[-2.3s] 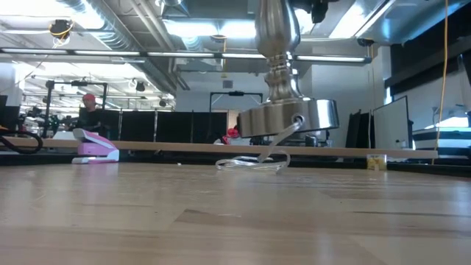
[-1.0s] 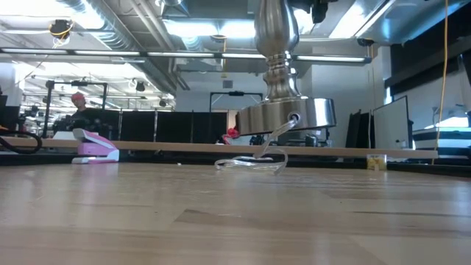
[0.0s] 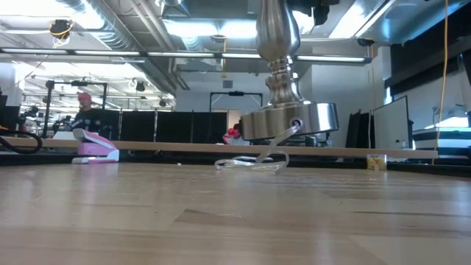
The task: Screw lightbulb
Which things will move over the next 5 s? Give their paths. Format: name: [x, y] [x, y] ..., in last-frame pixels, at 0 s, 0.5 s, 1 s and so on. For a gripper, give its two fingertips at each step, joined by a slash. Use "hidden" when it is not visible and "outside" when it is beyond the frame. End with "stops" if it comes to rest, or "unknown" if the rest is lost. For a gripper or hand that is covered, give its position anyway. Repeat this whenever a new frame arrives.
silver table lamp with cord: [284, 72] [284, 73] [281, 61] [315, 31] [304, 35] [287, 42] [283, 49] [285, 52] [304, 34] [312, 25] [305, 30]

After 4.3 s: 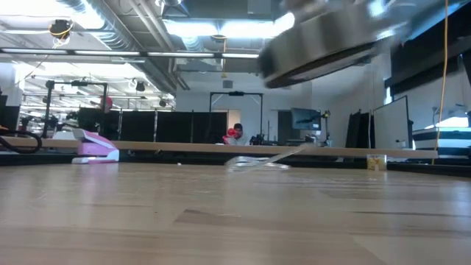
silver table lamp with cord: [315, 24] [308, 28] [300, 33] [292, 43] [282, 50] [274, 44] [316, 37] [254, 93] [258, 96] [262, 99] [261, 99]
robot's right gripper: outside outside outside outside outside outside outside outside outside outside/[296, 1] [291, 5]/[288, 24]

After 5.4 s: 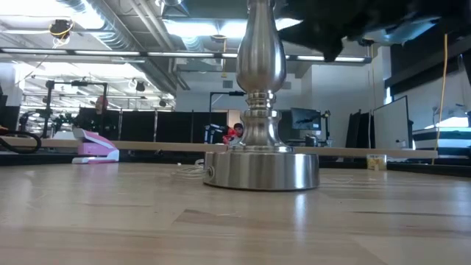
silver table lamp with cord: [261, 99] [261, 99] [261, 99] [261, 99] [259, 91] [254, 90] [241, 84] [233, 78] [236, 79] stops
robot's right gripper: [285, 2]/[281, 26] [264, 10]/[264, 33] [245, 10]/[247, 26] [244, 22]/[250, 31] [236, 21]/[246, 26] [233, 19]/[243, 25] outside outside outside outside outside

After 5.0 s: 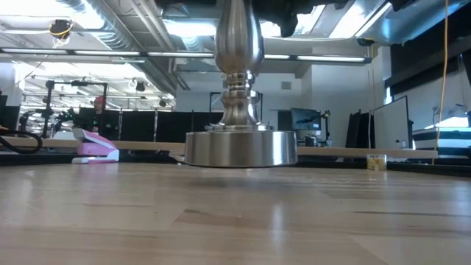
silver table lamp with cord: [240, 79] [228, 92] [223, 98] stops
robot's left gripper: outside outside [229, 7]/outside [237, 23]/[239, 2] [239, 14]/[240, 3] [241, 27]/[246, 4] [246, 28]/[249, 19] stops
robot's right gripper: outside outside/[213, 10] outside/[213, 9] outside/[214, 16] outside outside outside outside outside outside outside

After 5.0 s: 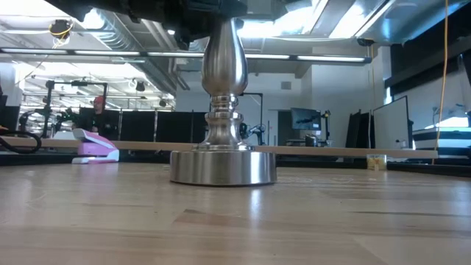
silver table lamp with cord: [224, 98] [219, 95] [214, 92] [208, 88] [204, 87] [176, 78] [148, 68] [138, 65] [156, 70] [174, 75] [143, 62]
robot's left gripper: [244, 29]/[247, 19] outside outside [225, 17]/[230, 9] [223, 21]/[229, 12] [224, 17]/[228, 9] outside outside [216, 5]/outside [216, 7]/outside outside

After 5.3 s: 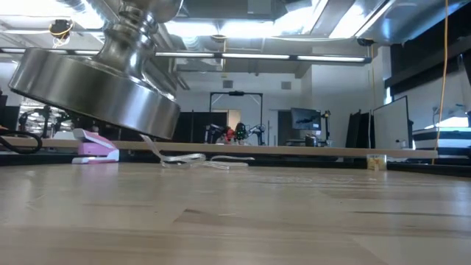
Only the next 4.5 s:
silver table lamp with cord: [118, 52] [163, 62] [172, 73] [169, 77] [154, 66] [136, 53] [173, 61] [171, 69] [169, 77] [154, 69]
robot's left gripper: outside outside [210, 7]/[216, 0] [207, 11]/[213, 5] outside outside outside [203, 11]/[210, 6] [202, 11]/[209, 7] outside

